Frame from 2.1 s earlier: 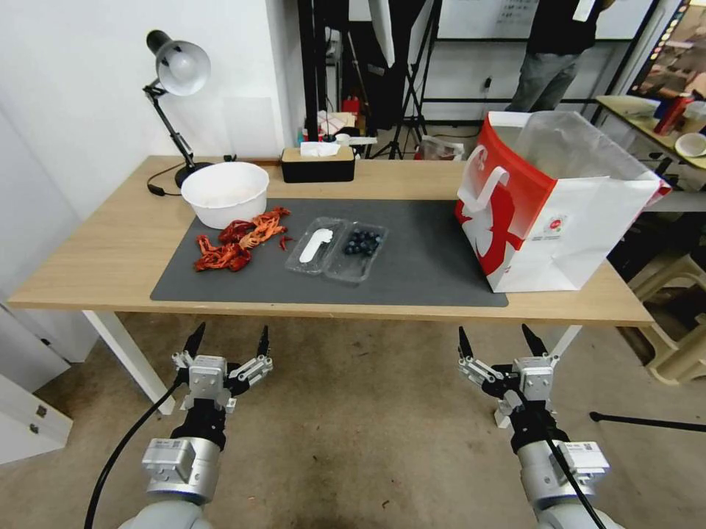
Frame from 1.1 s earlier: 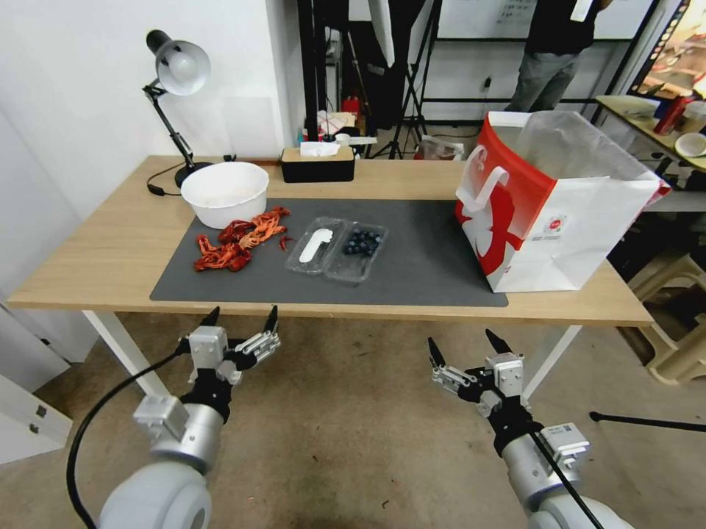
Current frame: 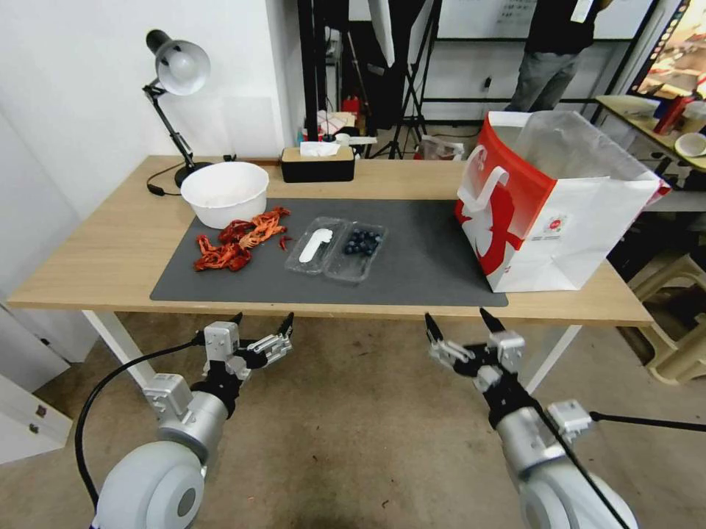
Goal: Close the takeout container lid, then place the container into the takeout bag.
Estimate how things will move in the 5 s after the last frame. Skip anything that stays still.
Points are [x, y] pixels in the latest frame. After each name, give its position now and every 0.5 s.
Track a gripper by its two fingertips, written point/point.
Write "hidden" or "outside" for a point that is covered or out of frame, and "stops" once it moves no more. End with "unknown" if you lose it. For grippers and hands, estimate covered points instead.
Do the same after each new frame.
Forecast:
robot's left gripper: [244, 314]/[293, 314] [239, 320]/[288, 319] [232, 327]/[280, 325] [232, 332]/[280, 329] [233, 331]/[280, 329] [233, 331]/[280, 329] [234, 330]/[281, 328] [237, 329]/[283, 327] [252, 327]/[297, 323] [292, 316]/[330, 301] [333, 306]/[357, 275]
robot's right gripper: [481, 313]/[429, 319] [432, 277]/[386, 280] [404, 257]/[358, 258] [389, 254]/[345, 256] [393, 260]/[350, 262] [401, 264]/[358, 266] [417, 264]/[374, 265] [433, 260]/[390, 260] [433, 231]/[388, 236] [500, 298]/[446, 309] [488, 337]/[432, 350]

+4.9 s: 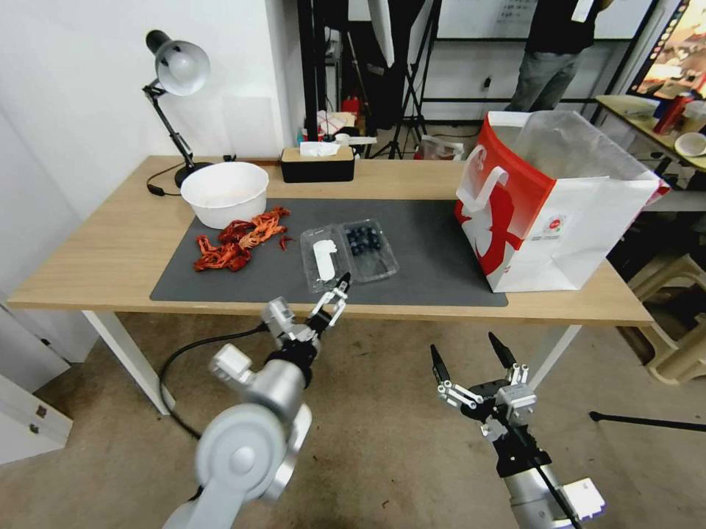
clear plastic blueberry container: [349, 255] [349, 255] [349, 255] [349, 254] [353, 250] [359, 246] [365, 242] [368, 244] stops
robot's left gripper: [325, 306]/[350, 276] [353, 298]/[376, 267] [345, 294]/[368, 263] [342, 290]/[366, 259] [337, 285]/[360, 255] [325, 257]/[353, 233] [359, 244]/[390, 224] [373, 259]/[399, 241] [387, 262]/[393, 259] [385, 260]/[385, 260] [378, 261]/[378, 261]
robot's right gripper: [488, 334]/[433, 347] [488, 341]/[432, 353] [488, 343]/[433, 354] [490, 342]/[434, 353] [489, 344]/[434, 355] [486, 348]/[431, 359] [484, 349]/[429, 362] [481, 338]/[427, 349] [474, 266]/[447, 249] [453, 242]/[429, 218] [410, 246]/[379, 228]

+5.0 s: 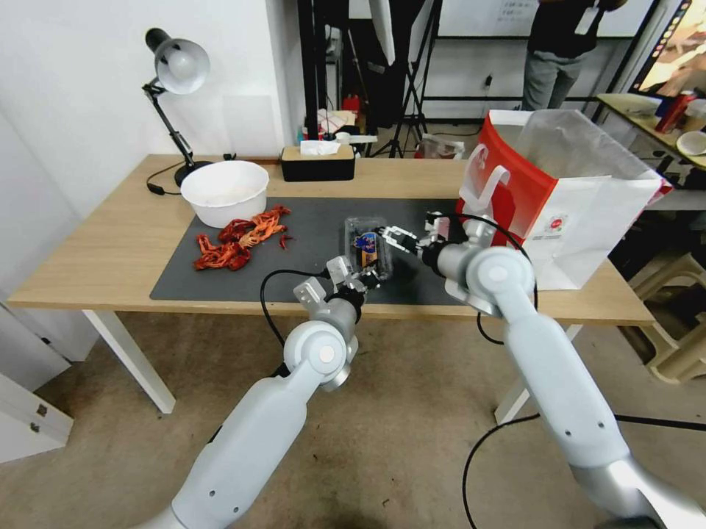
clear plastic blueberry container: [368, 249] [368, 249] [367, 246] [369, 245] [370, 245] [389, 208] [502, 88] [575, 78] [564, 123] hidden hidden
robot's left gripper: [378, 261]/[378, 261] [372, 260]/[372, 260] [370, 256]/[370, 256] [352, 248]/[352, 248] [288, 268]/[288, 268] [231, 303]/[250, 304] [216, 326]/[262, 326] [218, 330]/[267, 329] [219, 329]/[267, 328] [221, 325]/[269, 324] [222, 324]/[269, 322]
robot's right gripper: [410, 246]/[379, 228] [395, 253]/[362, 237] [380, 253]/[359, 242] [375, 246]/[371, 244] [380, 242]/[380, 241] [375, 210]/[375, 210] [503, 62]/[503, 62] [598, 75]/[597, 75] [603, 105]/[581, 97] [600, 117]/[554, 104] [575, 139]/[519, 146]

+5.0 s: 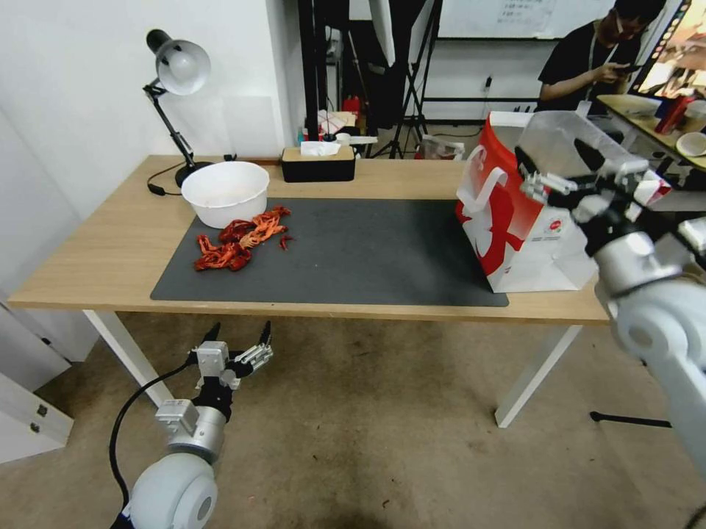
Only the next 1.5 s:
robot's right gripper: [575, 139]/[519, 146] [564, 264]/[508, 271] [520, 339]/[469, 343] [520, 338]/[469, 341]

